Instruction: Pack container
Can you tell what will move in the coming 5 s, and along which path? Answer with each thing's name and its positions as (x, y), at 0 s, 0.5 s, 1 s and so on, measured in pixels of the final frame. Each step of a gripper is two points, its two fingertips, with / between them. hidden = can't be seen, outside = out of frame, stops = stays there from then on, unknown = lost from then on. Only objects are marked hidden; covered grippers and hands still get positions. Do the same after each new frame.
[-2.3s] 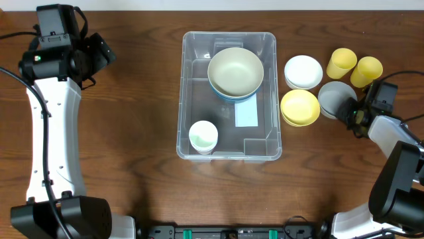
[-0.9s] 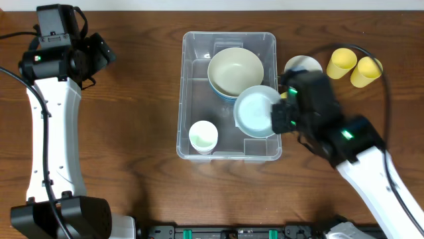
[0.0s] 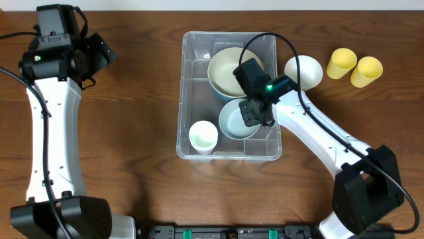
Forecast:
small grey bowl: (239, 119) (248, 123) stops
robot's right gripper: (257, 114)/(257, 113) (253, 107)/(261, 105) (309, 91)/(326, 93) (331, 97)/(351, 105) (310, 110)/(332, 118) (300, 114)/(321, 121) (297, 114)/(319, 120) (302, 115)/(320, 121) (305, 115)/(318, 120) (305, 113)/(319, 119) (306, 112)/(317, 116)

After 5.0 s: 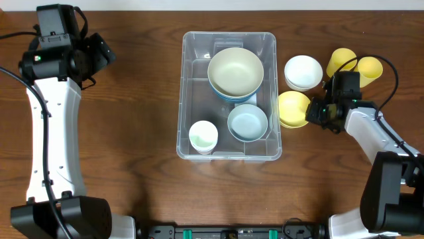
small yellow bowl: (293, 110) (294, 111) (299, 111) (303, 102) (281, 99) (243, 111) (245, 117) (248, 121) stops
robot's right gripper: (306, 112)/(317, 116) (305, 113)/(317, 117) (310, 119)/(310, 119) (330, 104)/(330, 104) (287, 93)/(287, 93) (260, 106)/(260, 106) (260, 108)/(266, 107) (267, 96)/(277, 95) (333, 79)/(345, 84) (325, 74)/(339, 82) (310, 82)/(322, 90)

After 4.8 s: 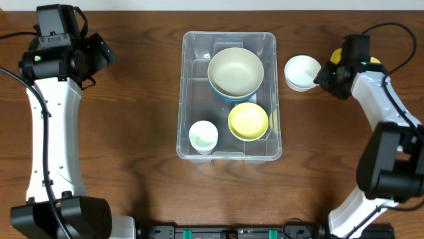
small white bowl: (303, 73) (307, 71) (311, 69) (301, 74) (279, 85) (248, 105) (247, 112) (248, 121) stops
robot's right gripper: (317, 79)/(329, 87) (311, 89)/(311, 89) (320, 85)/(320, 85) (322, 85)/(323, 85) (287, 85)/(287, 85) (264, 100)/(266, 99) (260, 102)/(269, 100) (268, 94)/(287, 91) (341, 79)/(361, 87) (389, 72)/(403, 87) (379, 73)/(389, 86)

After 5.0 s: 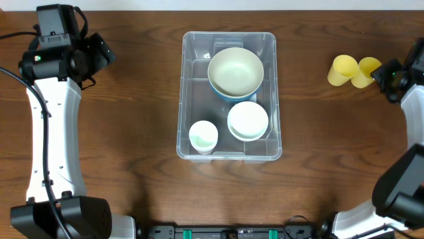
yellow cup: (366, 72) (366, 72) (366, 72) (366, 70) (377, 61) (374, 46) (251, 77) (215, 100) (215, 103) (215, 105) (215, 108)
robot's right gripper: (379, 73)/(389, 86) (377, 72)/(386, 85) (379, 74)/(385, 86) (375, 76)/(378, 81) (381, 76)/(381, 76) (379, 52)/(379, 52) (259, 75)/(259, 75) (224, 94)/(224, 94) (226, 99)/(226, 99) (221, 101)/(228, 98) (223, 96)/(232, 93)

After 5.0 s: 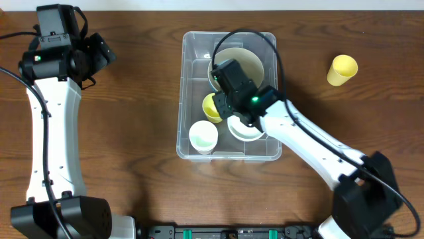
yellow cup: (343, 70) (343, 70) (343, 70) (343, 69) (347, 65) (348, 56) (273, 68) (225, 96) (219, 105) (217, 107) (217, 107)
robot's right gripper: (223, 96)/(232, 93) (307, 63)/(322, 67) (372, 62)/(389, 74) (356, 64)/(369, 75) (346, 79)/(348, 81) (353, 57)/(353, 57) (265, 68)/(265, 68) (229, 95)/(229, 95) (227, 100)/(228, 99) (225, 99)/(242, 93) (284, 68)/(304, 68)

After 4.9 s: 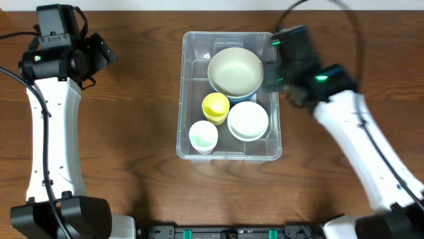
robot's right gripper: (267, 72)/(286, 70) (313, 62)/(350, 70) (312, 63)/(350, 71) (312, 63)/(350, 71) (312, 63)/(350, 71) (320, 59)/(359, 68) (357, 59)/(403, 70) (359, 117)/(401, 125) (344, 122)/(387, 126) (326, 124)/(368, 124) (311, 128)/(350, 125)

